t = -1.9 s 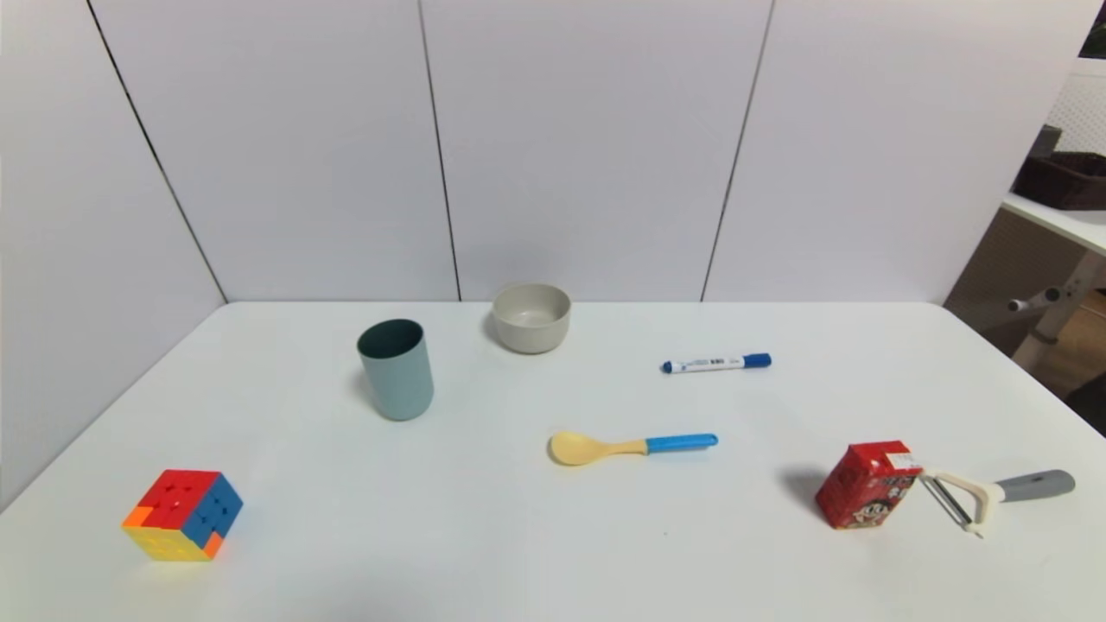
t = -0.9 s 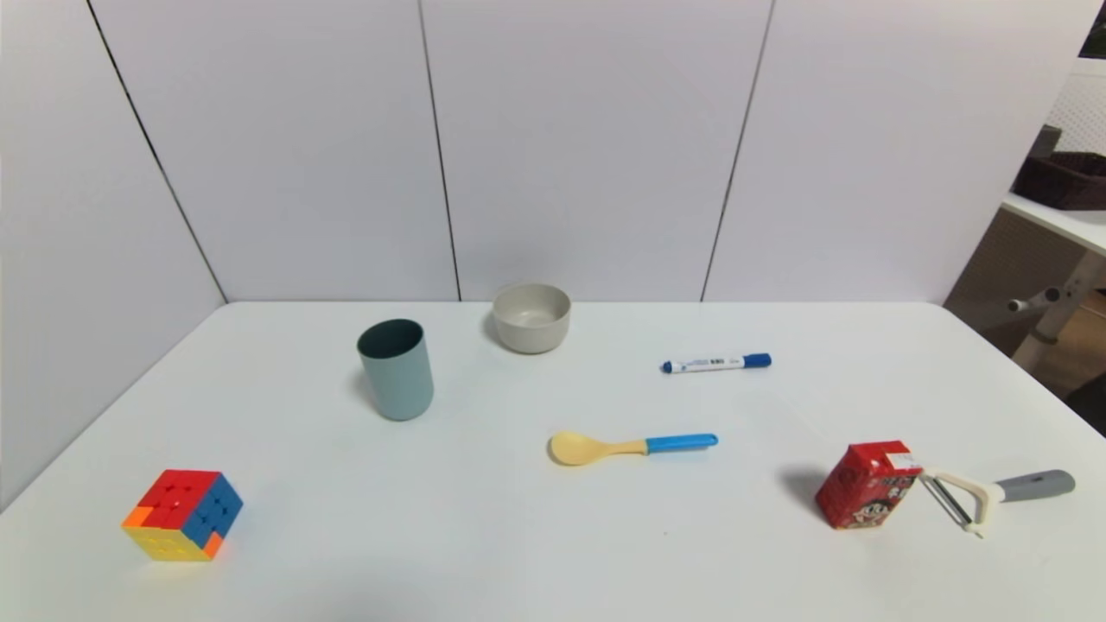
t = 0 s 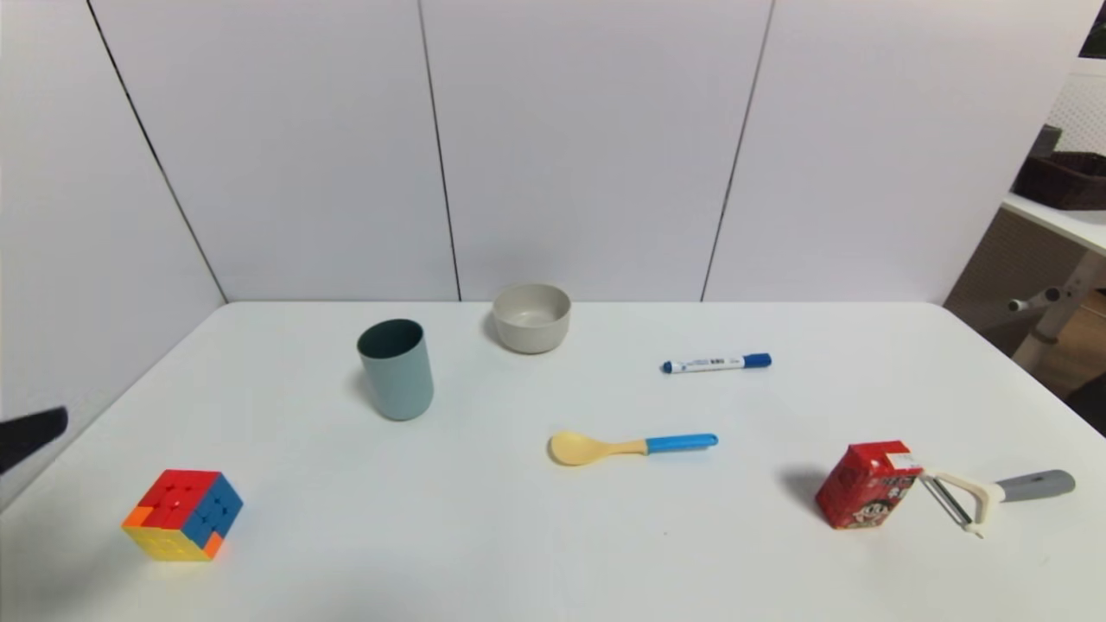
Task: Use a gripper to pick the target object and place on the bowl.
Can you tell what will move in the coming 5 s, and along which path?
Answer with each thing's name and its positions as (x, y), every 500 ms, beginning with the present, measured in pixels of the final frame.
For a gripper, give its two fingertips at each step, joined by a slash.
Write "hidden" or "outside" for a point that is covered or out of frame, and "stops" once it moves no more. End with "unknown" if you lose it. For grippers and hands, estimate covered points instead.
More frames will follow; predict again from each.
teal cup: (396, 368) (396, 368) (396, 368) (396, 368) (396, 368) (396, 368) (396, 368) (396, 368) (396, 368) (395, 365) (415, 327)
robot's left gripper: outside/(49, 422) (129, 282)/(232, 297) (236, 318)/(321, 335) (309, 353)/(384, 376) (330, 374)/(403, 394) (342, 378)/(414, 391) (351, 381)/(421, 395) (368, 375)/(435, 387) (380, 363)/(445, 373) (390, 366)/(434, 373) (391, 349)/(435, 356)

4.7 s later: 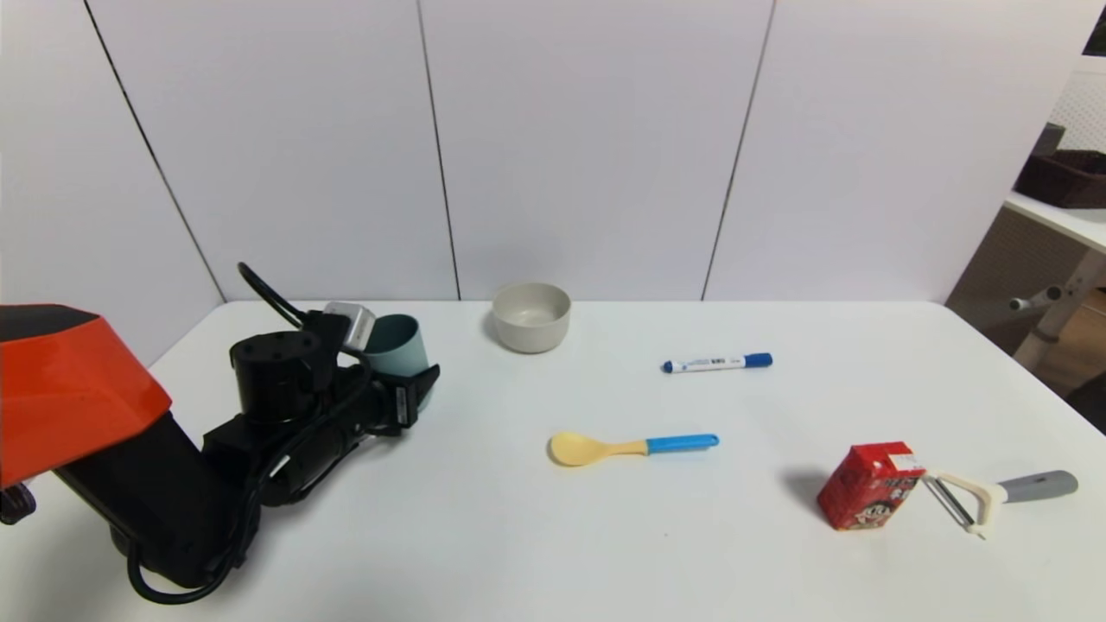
teal cup: (394, 363) (434, 295) (474, 239) (515, 260) (535, 275) (536, 282) (538, 286) stops
robot's left gripper: (389, 363)/(434, 370) (400, 307)/(445, 316) (468, 239)/(510, 249) (518, 266)/(556, 278) (527, 279)/(563, 292) (525, 279)/(565, 293) (519, 268)/(568, 284) (474, 251)/(534, 273) (282, 318)/(360, 363) (5, 492)/(117, 560) outside

